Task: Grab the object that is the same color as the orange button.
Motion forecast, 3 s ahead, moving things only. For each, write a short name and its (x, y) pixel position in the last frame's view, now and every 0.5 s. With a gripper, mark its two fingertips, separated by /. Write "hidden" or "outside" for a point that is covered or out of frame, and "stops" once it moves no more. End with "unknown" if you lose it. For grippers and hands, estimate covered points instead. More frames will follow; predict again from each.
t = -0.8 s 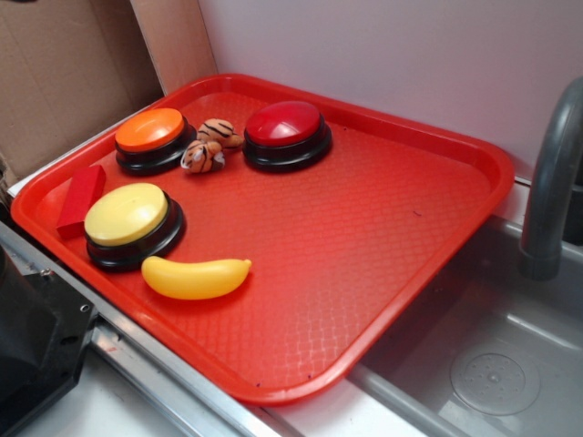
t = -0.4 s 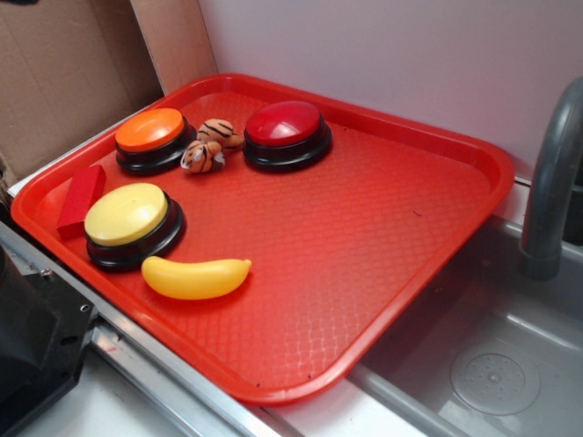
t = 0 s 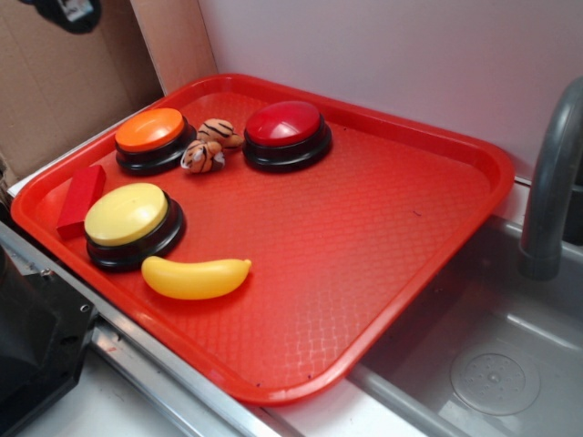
orange plush tiger: (211, 146) (211, 146) (211, 146) (211, 146) (205, 139) (196, 130) (191, 125)
robot's right gripper: (51, 4)/(91, 25) (124, 20)/(151, 58) (175, 80)/(189, 122) (194, 127)/(208, 163) (211, 139)/(227, 173) (217, 145)/(230, 170) (183, 111)/(208, 128)

